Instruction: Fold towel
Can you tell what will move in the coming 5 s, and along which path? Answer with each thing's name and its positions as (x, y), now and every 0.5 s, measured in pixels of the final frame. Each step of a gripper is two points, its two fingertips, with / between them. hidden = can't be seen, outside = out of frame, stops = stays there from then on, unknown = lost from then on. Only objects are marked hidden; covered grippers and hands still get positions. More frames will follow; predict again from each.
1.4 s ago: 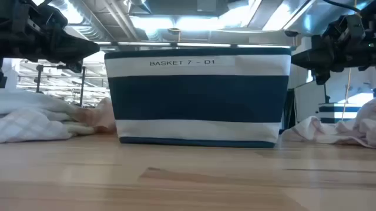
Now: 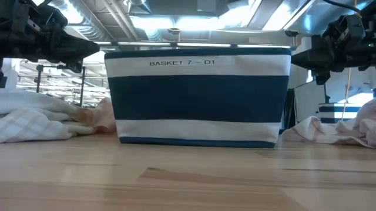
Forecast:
navy and white striped basket: (198, 97) (198, 97) (198, 97) (198, 97) (198, 97) (198, 97) (198, 97) (196, 98) (200, 97) (230, 93) (259, 92)
robot's left gripper: (97, 49)/(96, 47) (97, 49)/(96, 47) (96, 14)/(95, 12) (102, 9)/(102, 7) (131, 40)/(131, 38) (159, 29)/(159, 29) (167, 63)/(171, 62) (158, 90)/(161, 88) (167, 92)/(167, 91) (188, 66)/(188, 66) (210, 80)/(211, 80)
robot's right gripper: (290, 61)/(289, 63) (290, 61)/(289, 63) (290, 61)/(289, 63) (289, 59)/(289, 60) (289, 41)/(289, 42) (295, 24)/(294, 26) (290, 38)/(289, 39) (289, 44)/(289, 45) (292, 30)/(291, 32) (295, 18)/(294, 19) (294, 22)/(294, 23)

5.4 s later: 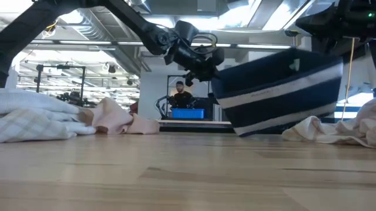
navy and white striped basket: (277, 93) (279, 98) (280, 104) (285, 109) (292, 110) stops
pink towel: (115, 120) (115, 120) (115, 120) (115, 120) (115, 120) (115, 120) (115, 120) (115, 120) (115, 120) (116, 117) (130, 104)
robot's left gripper: (219, 77)/(221, 75) (215, 64)/(220, 61) (197, 98)/(201, 97) (228, 95)/(233, 94) (191, 55)/(195, 54) (132, 63)/(135, 62) (91, 100)/(91, 103) (91, 107)/(90, 111) (89, 109)/(86, 114) (97, 102)/(97, 102) (144, 38)/(144, 38)
robot's right gripper: (294, 22)/(294, 24) (293, 28)/(293, 30) (292, 30)/(292, 31) (292, 30)/(292, 32) (291, 33)/(291, 34) (293, 26)/(291, 35) (293, 25)/(291, 34) (292, 30)/(290, 39) (292, 28)/(290, 38) (297, 4)/(293, 15) outside/(262, 7)

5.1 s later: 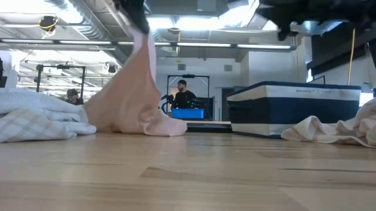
pink towel: (134, 101) (147, 92) (147, 92) (147, 92) (159, 77) (177, 72) (188, 68) (176, 84) (163, 99) (158, 108) (156, 111)
robot's left gripper: (148, 31)/(148, 31) (161, 15)/(161, 15) (161, 15)/(161, 14) (161, 12)/(161, 12) outside outside outside (105, 24)/(105, 24) (95, 42)/(95, 42) (90, 41)/(90, 40) (82, 36)/(82, 36)
robot's right gripper: (255, 2)/(252, 12) (208, 63)/(209, 68) (186, 92)/(187, 90) (182, 97)/(182, 97) (208, 19)/(208, 19) outside outside (229, 49)/(228, 49) (259, 72)/(259, 73) (307, 71)/(289, 77) (330, 133)/(301, 125)

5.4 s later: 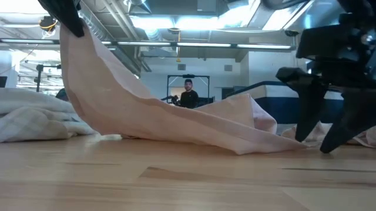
pink towel: (154, 111) (155, 110) (165, 100) (175, 79) (184, 58) (185, 47) (193, 48) (202, 50) (197, 51) (185, 54) (171, 50)
robot's left gripper: (83, 36)/(83, 36) (83, 36)/(83, 36) (97, 20)/(97, 20) outside outside outside outside outside outside outside outside
robot's right gripper: (319, 152)/(296, 141) (299, 154)/(298, 153) (282, 65)/(282, 64) outside outside outside outside outside outside outside outside

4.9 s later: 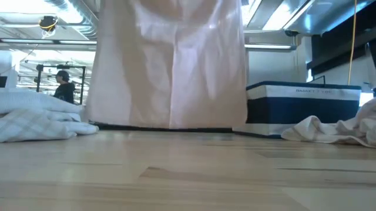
pink towel: (170, 50) (172, 53) (181, 56) (188, 66) (188, 90) (183, 103) (177, 119) (182, 124) (185, 123) (184, 123) (185, 127)
robot's left gripper: outside outside outside outside outside (38, 33)/(38, 33) (65, 76)/(65, 76) (73, 93)/(73, 93) (75, 94)/(75, 94) (79, 92)/(79, 92) (87, 94)/(87, 94)
robot's right gripper: outside outside (368, 8)/(368, 8) outside outside (323, 63)/(323, 63) (298, 96)/(298, 96) (296, 100)/(296, 100) (303, 91)/(303, 91) (302, 95)/(302, 95) (297, 104)/(297, 103)

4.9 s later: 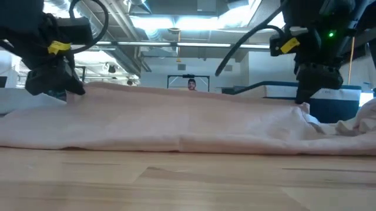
pink towel: (184, 125) (185, 135) (185, 144) (185, 149) (185, 154) stops
stack of folded white towels: (36, 117) (36, 117) (36, 117) (36, 117) (36, 117) (38, 117) (39, 117) (46, 117) (50, 119) stops
robot's left gripper: (84, 93)/(84, 93) (83, 88)/(83, 95) (36, 139)/(23, 145) outside (48, 106)/(35, 107) (28, 131)/(13, 133) outside (30, 132)/(29, 139) (76, 95)/(76, 96) (81, 91)/(69, 85) (67, 145)/(47, 152)
robot's right gripper: (298, 102)/(298, 102) (302, 96)/(301, 89) (302, 137)/(284, 133) outside (285, 96)/(268, 97) outside/(348, 153) outside/(349, 127) (343, 118)/(316, 116) (345, 111)/(316, 111) (341, 111)/(313, 110) (350, 136)/(321, 133)

